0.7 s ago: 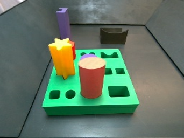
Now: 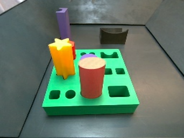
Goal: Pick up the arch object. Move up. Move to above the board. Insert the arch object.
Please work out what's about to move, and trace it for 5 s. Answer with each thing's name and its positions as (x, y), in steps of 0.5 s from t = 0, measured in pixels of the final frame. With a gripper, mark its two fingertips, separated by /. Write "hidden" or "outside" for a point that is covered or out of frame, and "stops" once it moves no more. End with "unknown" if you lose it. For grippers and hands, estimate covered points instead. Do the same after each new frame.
purple arch block: (64, 28) (64, 28) (63, 28) (63, 28) (64, 28) (64, 23) (65, 15) (66, 5) (68, 1) (76, 0) (84, 0)
gripper: (92, 3)/(73, 2) (78, 10)/(58, 9) (75, 21)/(56, 20) (70, 20)/(62, 20) (71, 21)/(62, 20) (71, 16)/(63, 15) (72, 4)/(62, 4) outside outside outside outside

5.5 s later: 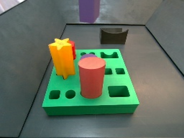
purple arch block: (90, 1) (97, 3) (103, 7) (107, 12) (113, 17) (115, 26) (112, 30) (115, 32) (115, 33) (116, 34) (112, 39)
gripper: outside outside outside outside (118, 6)/(115, 1) (120, 21)/(118, 16) (112, 26)/(111, 21) (116, 28)/(114, 22) (116, 30)/(114, 25) (119, 30)/(117, 25) (111, 34)/(109, 29)

